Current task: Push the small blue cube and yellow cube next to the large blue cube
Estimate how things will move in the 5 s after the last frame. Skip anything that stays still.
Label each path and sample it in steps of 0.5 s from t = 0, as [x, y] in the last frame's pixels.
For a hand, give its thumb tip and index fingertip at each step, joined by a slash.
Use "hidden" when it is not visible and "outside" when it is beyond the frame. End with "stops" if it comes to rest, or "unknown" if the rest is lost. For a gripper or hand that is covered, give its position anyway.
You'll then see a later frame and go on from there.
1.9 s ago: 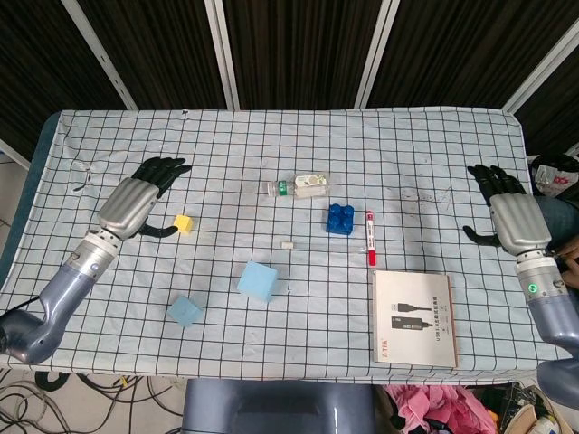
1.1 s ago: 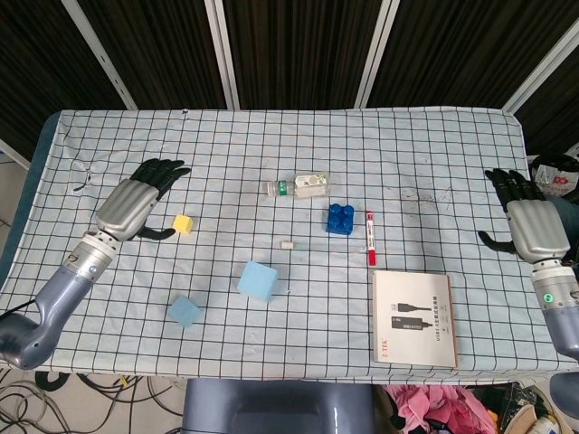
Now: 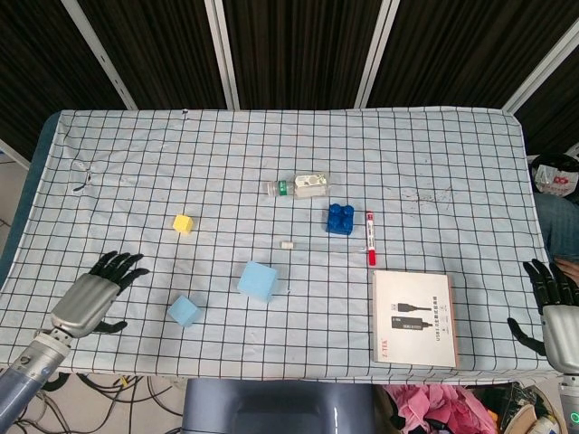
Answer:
small light blue cube: [184, 311] [184, 311] [186, 310] [183, 293] [197, 274] [220, 263] [231, 269] [234, 271] stops
left robot hand: [127, 323]/[149, 271] [174, 325]/[199, 288] [179, 320]/[194, 297] [176, 305]/[190, 281] [192, 286]/[203, 262] [216, 276]/[226, 252] [226, 282]/[236, 259] [229, 284]/[238, 260] [231, 283]/[240, 260] [234, 285]/[242, 261] [236, 289]/[244, 262]

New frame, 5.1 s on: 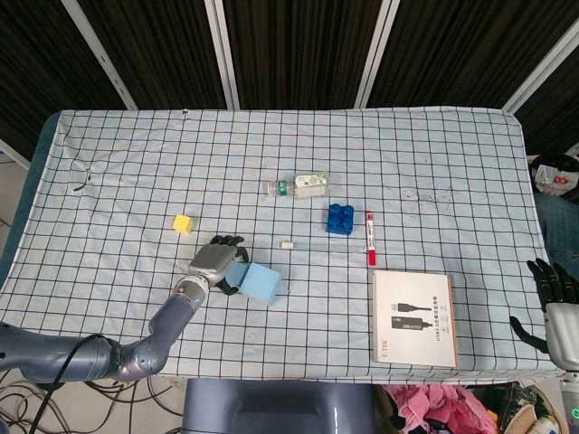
yellow cube: [183, 224] [183, 224] [183, 224] [183, 224] [183, 224] [183, 224] [183, 223] [190, 223] [209, 254] [212, 264] [219, 267]
left robot hand: [237, 289]/[245, 261] [232, 288]/[246, 246] [189, 257]/[201, 214] [182, 239]/[189, 203] [186, 232]/[191, 206] [180, 231]/[183, 212] [179, 231]/[182, 213] [186, 231]/[189, 213] [204, 261]/[211, 243] [207, 271]/[213, 254] [216, 274]/[221, 258]

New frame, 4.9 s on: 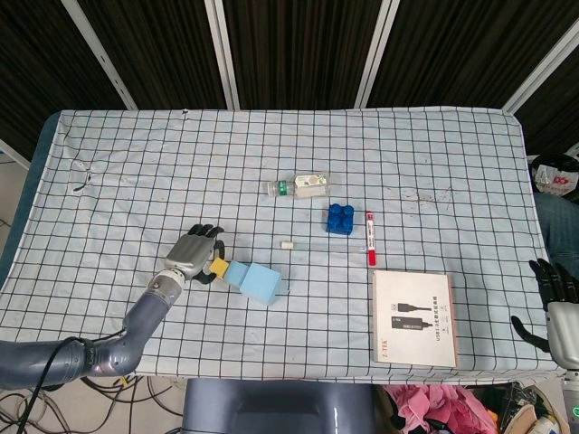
left robot hand: [215, 275]/[221, 259] [219, 272]/[224, 256] [219, 273]/[227, 256] [221, 273]/[228, 256] [217, 274]/[228, 252] [204, 281]/[215, 258] [197, 285]/[209, 262] [203, 284]/[214, 261] [208, 285]/[217, 261] [203, 279]/[215, 254] [167, 274]/[184, 224]

